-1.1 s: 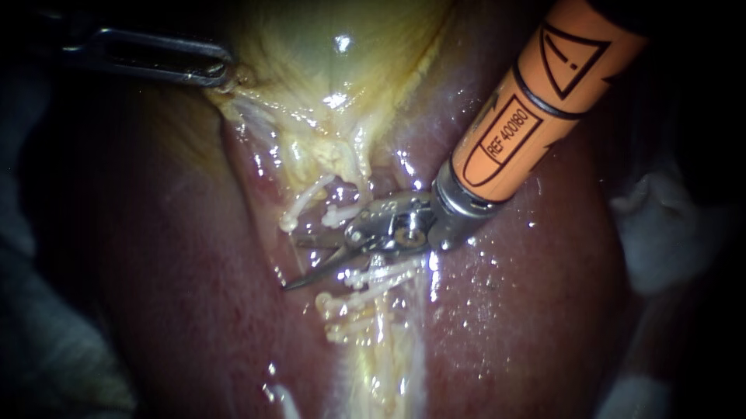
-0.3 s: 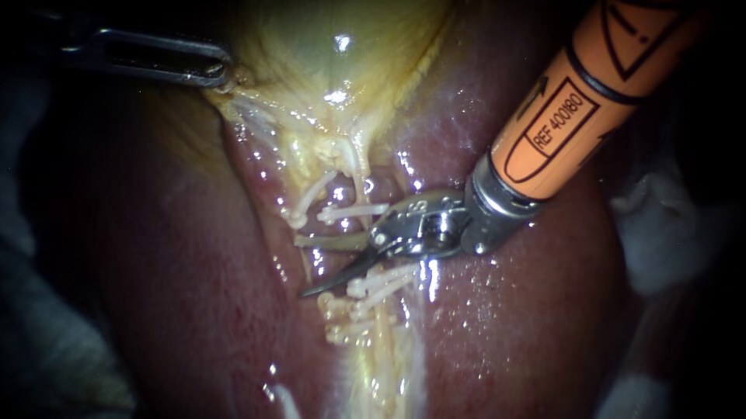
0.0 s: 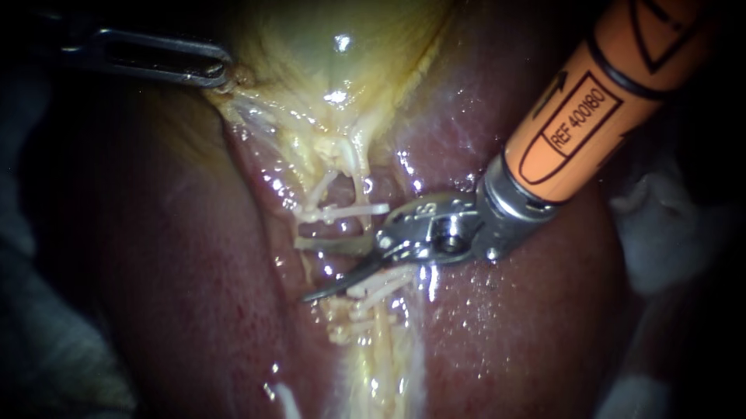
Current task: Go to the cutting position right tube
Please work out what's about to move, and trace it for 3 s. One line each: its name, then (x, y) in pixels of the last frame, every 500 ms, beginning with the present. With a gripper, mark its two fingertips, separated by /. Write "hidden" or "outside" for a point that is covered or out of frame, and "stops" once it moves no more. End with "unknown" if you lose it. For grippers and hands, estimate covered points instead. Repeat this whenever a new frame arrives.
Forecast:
right gripper: (295, 243)/(300, 300) (324, 235)/(331, 293) (350, 231)/(357, 286) (371, 225)/(379, 277) (381, 224)/(389, 273) (346, 238)/(352, 289) (309, 237)/(319, 287)

